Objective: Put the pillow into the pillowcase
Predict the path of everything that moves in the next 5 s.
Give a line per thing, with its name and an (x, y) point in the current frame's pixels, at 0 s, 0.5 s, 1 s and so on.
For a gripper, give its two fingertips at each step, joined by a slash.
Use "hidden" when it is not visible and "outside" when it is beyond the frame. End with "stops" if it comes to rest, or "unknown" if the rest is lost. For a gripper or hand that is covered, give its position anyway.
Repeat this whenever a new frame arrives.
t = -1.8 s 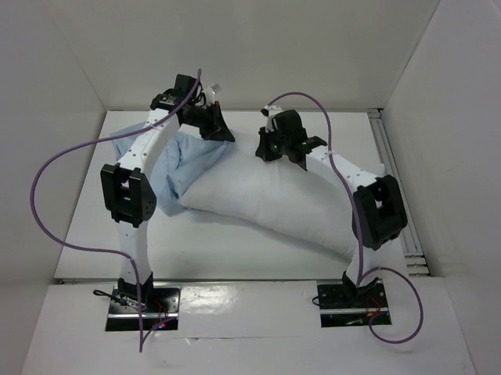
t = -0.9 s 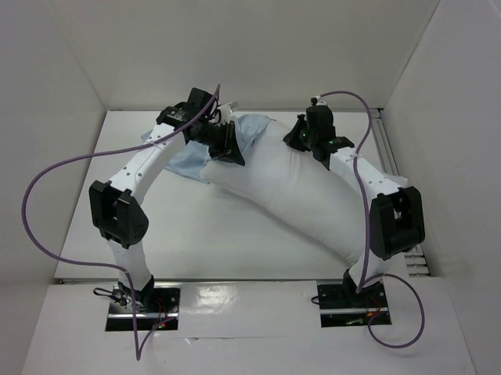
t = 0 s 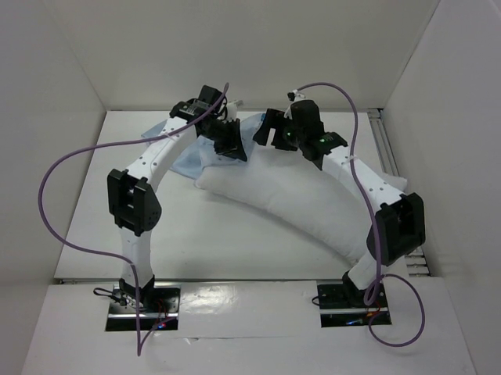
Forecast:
white pillow: (304, 186) (304, 187) (305, 188) (305, 188) (305, 188) (305, 188) (304, 185) (303, 184) (301, 184) (301, 184) (303, 174)
light blue pillowcase: (202, 146) (202, 146) (204, 144) (205, 143) (205, 143) (206, 143) (202, 146) (195, 151) (192, 156) (192, 156) (189, 152)
robot's left gripper: (246, 160)/(246, 160) (242, 167)/(242, 167) (206, 176)/(222, 176) (191, 181)/(204, 175) (201, 171)/(209, 163) (205, 164)/(205, 164) (193, 174)/(193, 174) (199, 192)/(199, 192) (192, 214)/(192, 214) (192, 213)/(192, 213) (196, 193)/(196, 193)
robot's right gripper: (254, 137)/(275, 141) (239, 148)/(253, 153) (258, 149)/(258, 149) (260, 147)/(260, 147) (260, 146)/(260, 146) (261, 146)/(261, 146) (263, 137)/(263, 137) (257, 134)/(257, 134) (256, 140)/(280, 138) (230, 208)/(249, 187) (239, 163)/(239, 163)

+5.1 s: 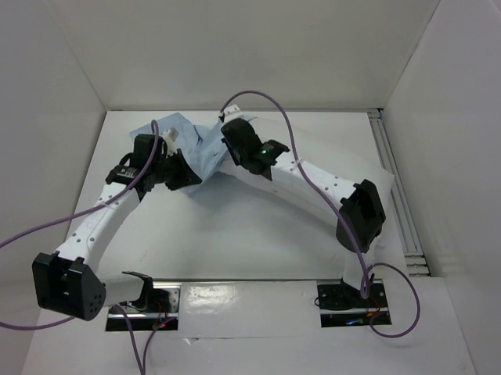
white pillow: (304, 170) (301, 166) (298, 175) (293, 182) (288, 188) (283, 193) (283, 193) (282, 193) (274, 191) (276, 189) (282, 193)
light blue pillowcase: (188, 150) (184, 152) (186, 162) (184, 166) (181, 168) (179, 170) (180, 168) (181, 167) (188, 159) (202, 143) (211, 135)
robot's left gripper: (201, 182)/(201, 182) (208, 180)/(208, 180) (201, 161)/(213, 158) (211, 145)/(227, 140) (234, 140)/(234, 140) (256, 131)/(256, 131) (255, 138)/(255, 138) (254, 139)/(254, 139) (268, 146)/(268, 146) (281, 153)/(281, 153) (239, 136)/(260, 138)
robot's right gripper: (241, 149)/(241, 149) (237, 147)/(237, 147) (232, 176)/(232, 176) (231, 180)/(231, 180) (228, 183)/(228, 183) (212, 203)/(212, 203) (227, 184)/(253, 172) (299, 161)/(325, 167) (283, 165)/(283, 165) (291, 172)/(291, 172) (288, 139)/(315, 144)

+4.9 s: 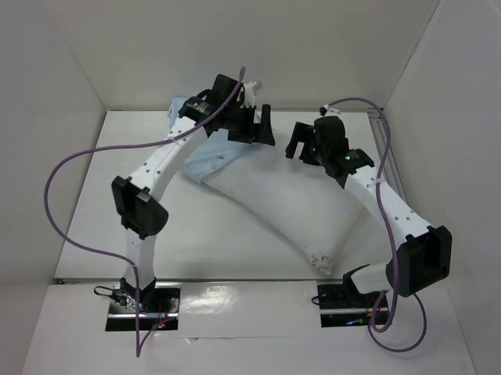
white pillow: (282, 193) (282, 193) (282, 193) (283, 191) (283, 189) (282, 172) (280, 148) (276, 152) (269, 172) (261, 195) (261, 195)
light blue pillowcase: (211, 136) (211, 134) (211, 134) (213, 130) (214, 127) (203, 129) (188, 131) (185, 143) (177, 169) (167, 197) (165, 197)
robot's left gripper: (252, 141)/(273, 143) (186, 188)/(209, 186) (186, 197)/(206, 192) (192, 175)/(203, 173) (196, 169)/(196, 169) (204, 168)/(204, 168) (228, 164)/(228, 164) (238, 150)/(238, 150) (243, 150)/(243, 150) (218, 144)/(236, 146) (200, 144)/(220, 143)
robot's right gripper: (288, 150)/(313, 155) (262, 132)/(290, 130) (256, 146)/(283, 142) (263, 162)/(290, 157) (266, 168)/(293, 161) (268, 181)/(271, 179) (275, 133)/(275, 133) (274, 145)/(274, 145) (273, 147)/(273, 147) (253, 171)/(277, 167) (324, 147)/(347, 158)

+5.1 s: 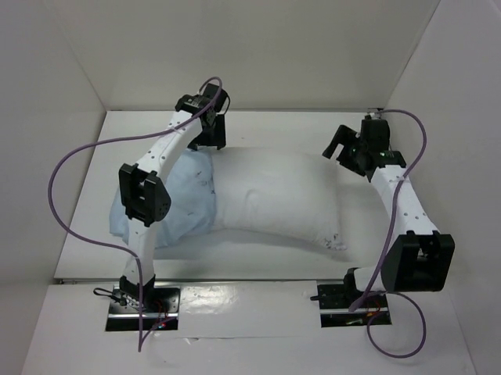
white pillow: (261, 195) (247, 196) (251, 195) (259, 192) (259, 190) (259, 188) (259, 187) (262, 183) (267, 178) (262, 184) (257, 191)
light blue pillowcase: (164, 197) (151, 196) (166, 186) (186, 176) (180, 174) (176, 172) (176, 171) (180, 178) (182, 194) (180, 184) (179, 181)
robot's left gripper: (197, 149)/(216, 148) (210, 152)/(210, 152) (262, 147)/(262, 147) (244, 145)/(266, 148) (192, 194)/(211, 194) (183, 224)/(204, 222) (192, 218)/(192, 218) (250, 196)/(250, 196) (245, 146)/(245, 146) (236, 140)/(236, 140) (201, 177)/(219, 177)
robot's right gripper: (323, 153)/(346, 165) (298, 177)/(298, 177) (292, 157)/(293, 157) (314, 173)/(315, 174) (311, 170)/(312, 171) (310, 168)/(311, 169) (309, 167)/(310, 168) (309, 160)/(310, 161) (310, 159)/(311, 160) (313, 159)/(314, 160) (302, 179)/(325, 188)

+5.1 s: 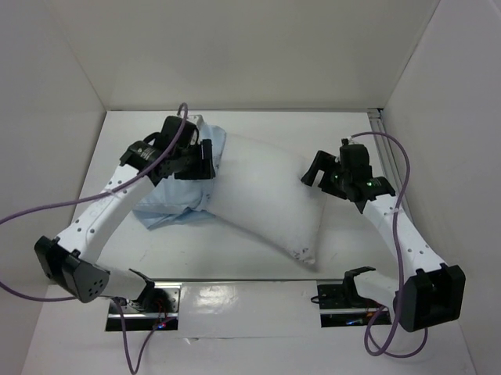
white pillow: (257, 191) (257, 191) (255, 189) (243, 182) (246, 175) (247, 163) (247, 163) (246, 162) (245, 160) (245, 157) (252, 145)
light blue pillowcase: (179, 181) (177, 177) (173, 167) (172, 155) (189, 135) (180, 128) (181, 127) (182, 125) (184, 123) (188, 121) (193, 117)
robot's left gripper: (196, 174)/(214, 174) (211, 133)/(234, 133) (221, 136)/(221, 136) (245, 135)/(245, 135) (262, 125)/(262, 125) (212, 150)/(223, 151) (177, 188)/(195, 186) (181, 166)/(193, 164) (183, 161)/(183, 161) (190, 158)/(190, 158) (235, 147)/(235, 147)
robot's right gripper: (303, 179)/(325, 188) (300, 176)/(321, 187) (297, 176)/(316, 188) (282, 166)/(282, 166) (288, 167)/(289, 168) (295, 153)/(317, 162) (297, 168)/(319, 177) (296, 172)/(318, 181) (284, 193)/(305, 196) (254, 219)/(259, 218) (257, 176)/(257, 176)

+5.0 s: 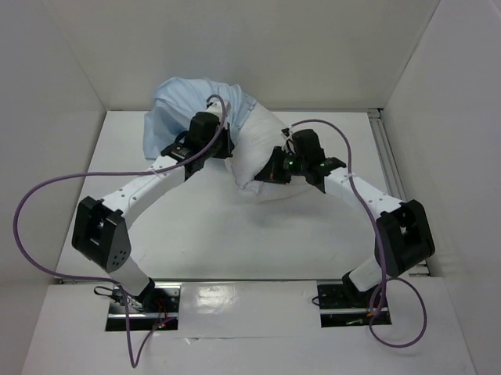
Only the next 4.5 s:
white pillow: (253, 145) (251, 150) (254, 161) (247, 170) (245, 160) (243, 149) (242, 148) (242, 148) (243, 143) (249, 125)
light blue pillowcase: (194, 116) (173, 156) (161, 186) (157, 166) (156, 157) (154, 148) (153, 148) (154, 152) (157, 149) (166, 143)
robot's left gripper: (234, 147)/(234, 147) (238, 118)/(238, 118) (223, 156)/(223, 156) (229, 127)/(241, 126) (180, 94)/(189, 93) (192, 158)/(193, 158) (159, 160)/(175, 158) (153, 168)/(164, 165) (179, 162)/(179, 162) (264, 137)/(264, 137)
robot's right gripper: (256, 177)/(256, 177) (288, 145)/(288, 145) (315, 167)/(315, 167) (300, 143)/(316, 154) (321, 128)/(341, 142) (304, 140)/(326, 148) (299, 144)/(322, 151) (299, 146)/(322, 152) (287, 163)/(288, 163) (290, 124)/(290, 124)

